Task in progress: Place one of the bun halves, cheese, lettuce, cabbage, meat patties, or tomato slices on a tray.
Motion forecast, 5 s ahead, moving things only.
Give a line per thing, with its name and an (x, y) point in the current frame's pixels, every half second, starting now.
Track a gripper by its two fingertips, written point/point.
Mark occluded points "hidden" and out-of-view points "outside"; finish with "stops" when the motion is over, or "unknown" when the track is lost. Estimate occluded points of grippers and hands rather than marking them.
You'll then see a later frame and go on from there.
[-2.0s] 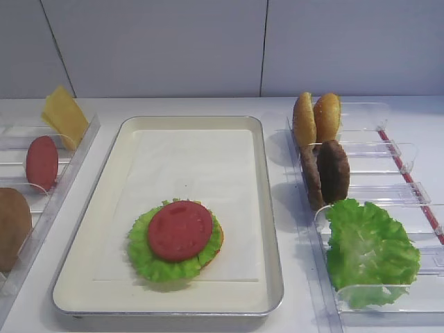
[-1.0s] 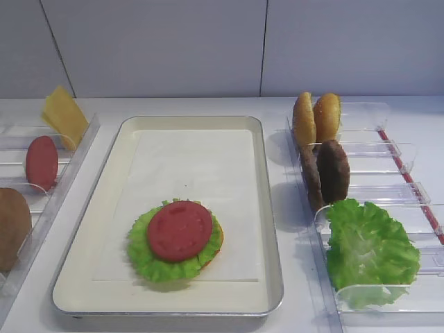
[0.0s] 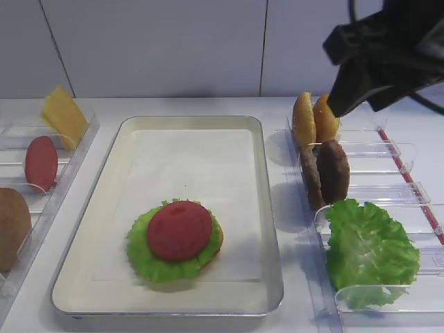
brown meat patty: (312, 178) (312, 178) (312, 178) (314, 176) (317, 159) (318, 133) (317, 111) (309, 129) (276, 171) (226, 195) (205, 194)
robot's right gripper: (332, 109)/(363, 104) (293, 149)/(323, 146) (289, 159)/(317, 155) (297, 168)/(314, 165) (304, 166)/(314, 164) (303, 120)/(314, 118) (310, 92)/(321, 91) (297, 103)/(308, 102) (280, 152)/(290, 151) (226, 177)/(235, 177) (212, 167)/(218, 171)

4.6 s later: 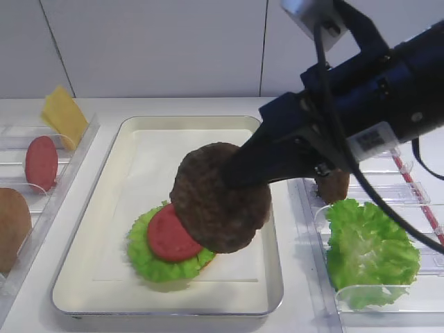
brown meat patty: (220, 198) (203, 194) (185, 190) (179, 199) (179, 210) (178, 217) (178, 215) (179, 215) (180, 217) (183, 226) (185, 223)
robot's right gripper: (221, 178)/(230, 177) (212, 165)/(218, 170) (201, 171)/(206, 177) (192, 181)/(197, 188) (188, 197)/(193, 203) (190, 200)/(196, 206) (190, 199)/(196, 205) (191, 199)/(197, 205) (192, 201)/(197, 208) (183, 198)/(201, 220) (184, 193)/(205, 211)

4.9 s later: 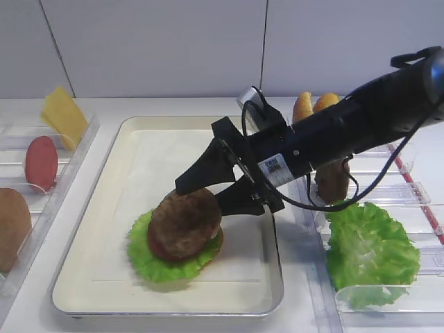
robot's right gripper: (182, 191)/(202, 210) (185, 201)/(207, 219) (178, 202)/(202, 219) (192, 199)/(217, 208) (196, 167)/(222, 174) (232, 138)/(256, 137) (328, 82)/(354, 77) (429, 98)/outside outside outside outside

